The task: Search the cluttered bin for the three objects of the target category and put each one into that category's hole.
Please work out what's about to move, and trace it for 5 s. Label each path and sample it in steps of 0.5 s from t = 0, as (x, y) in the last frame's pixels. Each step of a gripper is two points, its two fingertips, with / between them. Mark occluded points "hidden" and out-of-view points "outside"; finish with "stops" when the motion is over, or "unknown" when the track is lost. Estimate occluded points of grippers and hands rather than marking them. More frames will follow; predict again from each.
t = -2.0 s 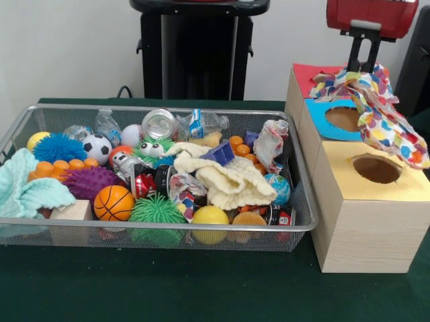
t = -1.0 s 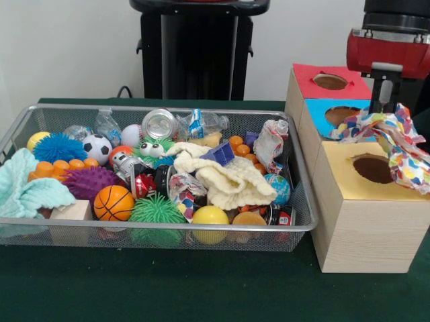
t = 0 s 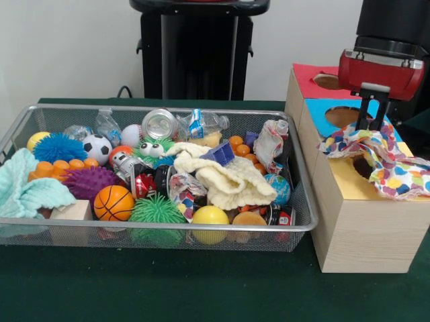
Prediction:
polka dot crumpled paper: (382, 158) (377, 156) (374, 155) (376, 155) (373, 154) (368, 155) stops
gripper: (360, 142)/(360, 142) (353, 136)/(353, 136) (350, 136)/(350, 136) (355, 134)/(355, 134) (353, 134)/(353, 134) (365, 137)/(336, 130) (366, 136)/(338, 129) (386, 125)/(357, 119) (385, 123)/(355, 117) (358, 126)/(353, 125) (351, 122)/(351, 122)

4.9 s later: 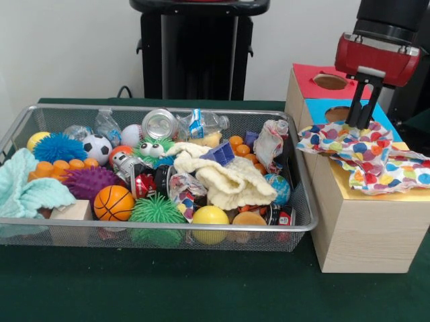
gripper: (351, 123)/(351, 123) (356, 121)/(356, 121) (361, 122)/(361, 122) (357, 129)/(357, 129) (358, 136)/(358, 136) (374, 138)/(374, 138) (389, 141)/(389, 141) (381, 146)/(381, 146) (373, 145)/(373, 145) (371, 147)/(371, 147) (365, 150)/(365, 150)

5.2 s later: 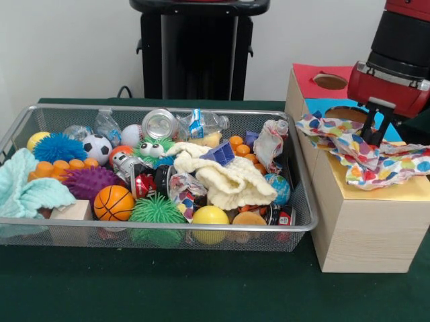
polka dot crumpled paper: (367, 154) (368, 153) (369, 153) (370, 153) (370, 153) (373, 155) (376, 158) (373, 162) (372, 165) stops
gripper: (361, 148)/(361, 148) (364, 148)/(364, 148) (369, 149)/(369, 149) (370, 150)/(370, 150) (371, 151)/(371, 151) (377, 162)/(377, 162) (378, 180)/(378, 180) (374, 184)/(374, 184) (374, 189)/(374, 189) (374, 197)/(374, 197) (374, 197)/(374, 197)

